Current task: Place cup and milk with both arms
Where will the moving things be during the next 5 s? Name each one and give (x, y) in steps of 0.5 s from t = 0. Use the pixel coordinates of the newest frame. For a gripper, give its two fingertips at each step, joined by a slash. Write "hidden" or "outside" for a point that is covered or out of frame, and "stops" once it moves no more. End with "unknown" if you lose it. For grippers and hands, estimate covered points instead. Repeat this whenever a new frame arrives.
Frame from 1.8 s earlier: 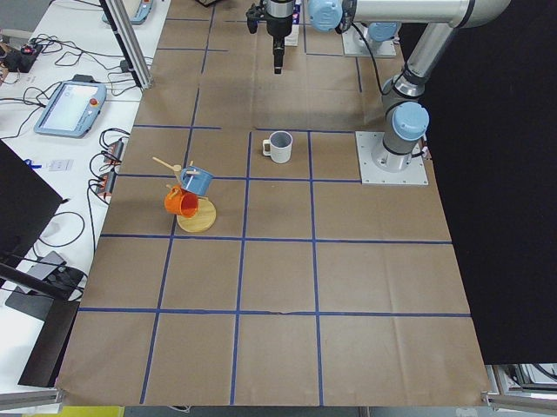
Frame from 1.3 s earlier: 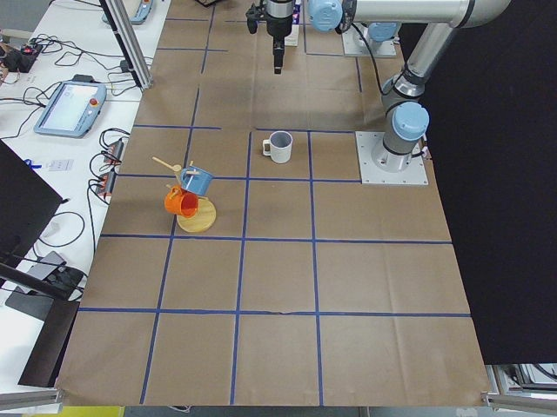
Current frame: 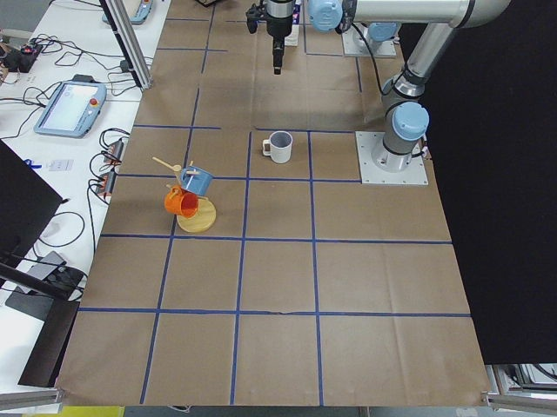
white mug: (279, 147) (279, 147) (279, 147) (279, 147) (279, 147) (279, 147) (278, 145) (268, 134) (258, 123) (244, 110) (228, 97)
robot's left gripper: (278, 74)/(280, 57) (286, 87)/(286, 69) (286, 116)/(285, 97) (282, 141)/(282, 121) (279, 150)/(279, 131) (275, 156)/(276, 137) (279, 159)/(280, 141) (281, 154)/(281, 150) (267, 138)/(267, 138) (235, 104)/(235, 104) (215, 91)/(216, 90)

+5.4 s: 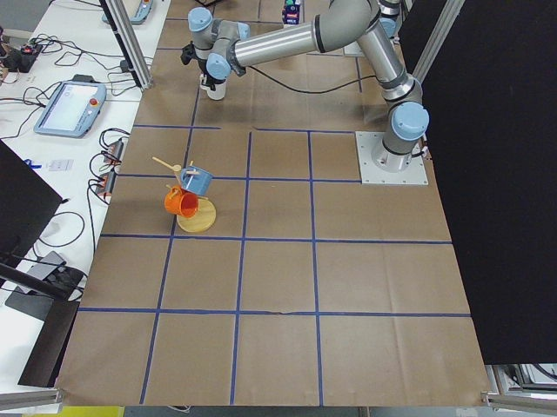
robot's left gripper: (213, 90)/(213, 89) (213, 91)/(213, 90) (211, 94)/(215, 85) (210, 83)/(218, 67) (231, 66)/(239, 50) (262, 58)/(267, 40) (281, 66)/(285, 49) (280, 70)/(284, 52) (275, 71)/(278, 53) (265, 69)/(269, 52) (266, 69)/(269, 52)
robot's right gripper: outside outside outside outside outside outside (287, 9)/outside (288, 13)/(289, 4) (286, 11)/(287, 5) outside outside

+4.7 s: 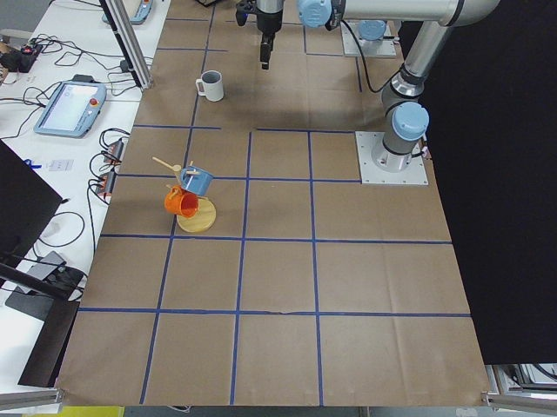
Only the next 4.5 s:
blue and white milk carton: hidden hidden (213, 45) (213, 54) (213, 63) stops
robot's right gripper: outside outside (211, 33)/(211, 26) (211, 52)/(212, 44) (209, 54)/(211, 44) (211, 41)/(214, 27) (233, 11)/outside outside outside outside

